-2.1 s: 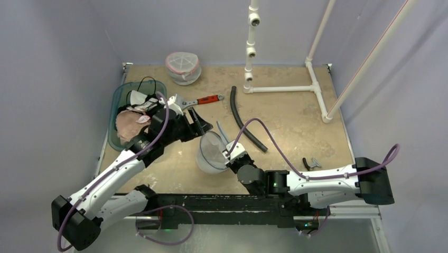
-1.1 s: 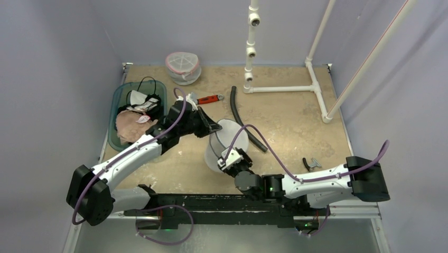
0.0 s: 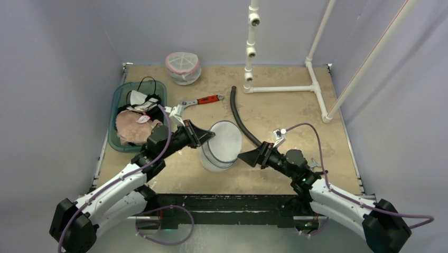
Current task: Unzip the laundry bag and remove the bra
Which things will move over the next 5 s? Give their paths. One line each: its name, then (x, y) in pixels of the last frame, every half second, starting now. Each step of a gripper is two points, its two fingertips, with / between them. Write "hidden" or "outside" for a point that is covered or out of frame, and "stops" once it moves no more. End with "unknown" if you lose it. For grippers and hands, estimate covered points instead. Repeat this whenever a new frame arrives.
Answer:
white mesh laundry bag with grey trim: (221, 146) (222, 147) (222, 147) (220, 141) (214, 124) (207, 107) (210, 114) (220, 138) (227, 157) stops
robot's left gripper: (214, 133)/(214, 133) (212, 134)/(212, 134) (211, 136)/(211, 136) (210, 137)/(211, 137) (182, 123)/(193, 121) (172, 128)/(186, 124) (166, 126)/(180, 121) (169, 140)/(183, 135) (181, 142)/(194, 139) (202, 144)/(211, 142) (215, 148)/(222, 148)
robot's right gripper: (238, 155)/(246, 155) (236, 150)/(240, 152) (233, 150)/(235, 152) (233, 151)/(233, 151) (228, 99)/(228, 99) (249, 116)/(249, 116) (225, 114)/(225, 114) (237, 150)/(237, 150) (240, 157)/(240, 157) (243, 158)/(243, 158) (242, 160)/(242, 160)

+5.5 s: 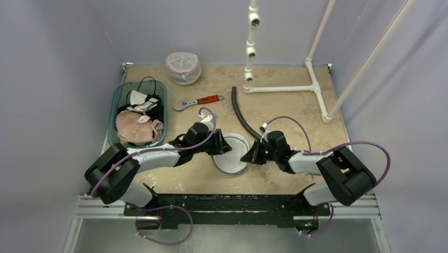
white mesh laundry bag with grey trim: (231, 154) (232, 150) (233, 150) (235, 150) (236, 150) (241, 150) (240, 150) (240, 150) (242, 149) (249, 133) (263, 111)
robot's left gripper: (226, 149)/(231, 149) (224, 149)/(229, 149) (226, 150)/(230, 150) (228, 149)/(233, 149) (228, 149)/(233, 149) (227, 149)/(232, 149) (218, 142)/(226, 143) (206, 147)/(214, 147) stops
robot's right gripper: (242, 159)/(242, 159) (244, 147)/(253, 148) (244, 147)/(246, 147) (246, 153)/(247, 153) (245, 151)/(247, 151) (246, 150)/(252, 151) (251, 146)/(263, 149) (249, 151)/(260, 156) (255, 155)/(256, 155) (259, 141)/(259, 141) (281, 113)/(281, 113)

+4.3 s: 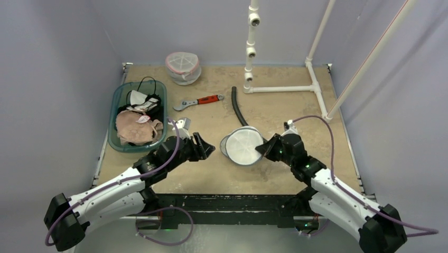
white mesh laundry bag with grey trim: (243, 145) (261, 111) (266, 113) (271, 115) stops
white mesh laundry bag with pink zipper: (183, 68) (183, 68) (183, 68) (183, 68) (183, 68) (183, 68) (183, 68) (183, 68) (185, 64) (186, 62) (193, 81)
robot's left gripper: (206, 148)/(214, 147) (205, 148)/(213, 148) (207, 148)/(215, 147) (207, 151)/(215, 150) (202, 128)/(215, 125) (187, 97)/(199, 88) (182, 90)/(189, 78) (183, 79)/(189, 66) (185, 75)/(189, 68) (187, 71)/(187, 70) (194, 55)/(195, 55)
robot's right gripper: (257, 148)/(257, 148) (276, 116)/(276, 116) (281, 114)/(281, 114) (278, 115)/(287, 126) (254, 114)/(266, 118) (246, 149)/(257, 146) (246, 156)/(256, 152) (246, 155)/(255, 152) (246, 155)/(255, 152) (246, 155)/(256, 151) (247, 141)/(258, 136)

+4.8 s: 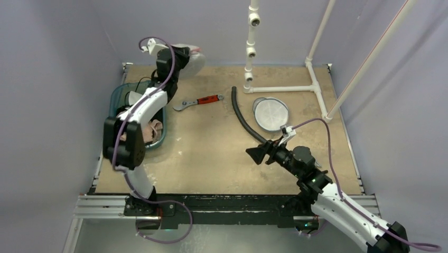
white mesh laundry bag with pink zipper: (187, 62) (206, 119) (213, 141) (209, 146) (206, 155) (206, 160) (204, 160) (204, 160) (206, 160) (208, 158) (208, 154)
robot's left gripper: (187, 50)/(188, 49) (215, 117)/(215, 117) (209, 142)/(216, 140) (199, 152)/(208, 149) (196, 161)/(205, 158) (191, 160)/(198, 155) (185, 166)/(195, 160) (185, 170)/(193, 166) (190, 168)/(196, 165) (198, 159)/(198, 159) (202, 145)/(202, 145)
robot's right gripper: (247, 149)/(258, 145) (249, 142)/(260, 136) (246, 151)/(257, 145) (239, 148)/(250, 143) (215, 132)/(226, 125) (223, 139)/(234, 132) (230, 153)/(240, 147) (228, 154)/(238, 149) (229, 155)/(238, 148) (230, 151)/(240, 143) (231, 150)/(238, 139)

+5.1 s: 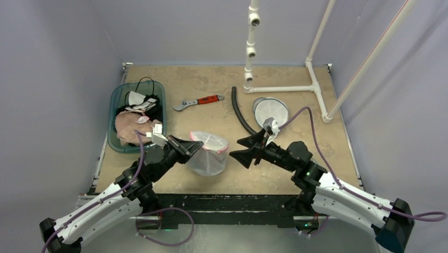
white mesh laundry bag with pink zipper: (208, 153) (209, 145) (209, 143) (210, 143) (210, 143) (210, 143) (210, 143) (209, 144) (217, 147) (227, 142) (230, 142)
robot's left gripper: (202, 142)/(202, 142) (202, 131)/(202, 131) (203, 129)/(203, 129) (204, 129)/(204, 129) (204, 129)/(204, 129) (204, 129)/(204, 129) (204, 129)/(204, 129) (203, 130)/(203, 129) (209, 135)/(210, 134) (215, 129)/(218, 129) (205, 141)/(213, 137)
robot's right gripper: (230, 152)/(237, 141) (226, 151)/(231, 143) (222, 148)/(226, 142) (220, 144)/(223, 139) (220, 143)/(222, 140) (221, 142)/(221, 140) (221, 141)/(221, 141) (227, 139)/(227, 139) (239, 140)/(239, 140) (243, 147)/(243, 147) (240, 151)/(240, 151)

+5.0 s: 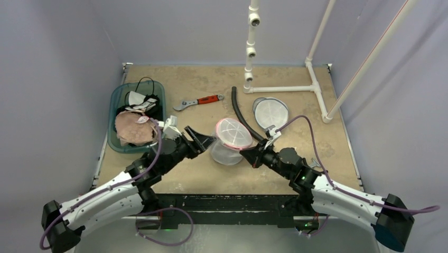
white mesh laundry bag with pink zipper: (230, 142) (230, 142) (231, 142) (225, 146) (223, 142) (221, 145) (222, 147) (222, 147) (223, 147) (225, 145) (222, 142)
robot's left gripper: (207, 143)/(215, 138) (228, 152)/(236, 148) (230, 143)/(232, 142) (226, 135)/(227, 134) (220, 135)/(220, 135) (210, 138)/(213, 137) (206, 137)/(215, 134) (228, 165)/(241, 156) (227, 148)/(233, 142) (227, 137)/(227, 137) (220, 131)/(221, 131)

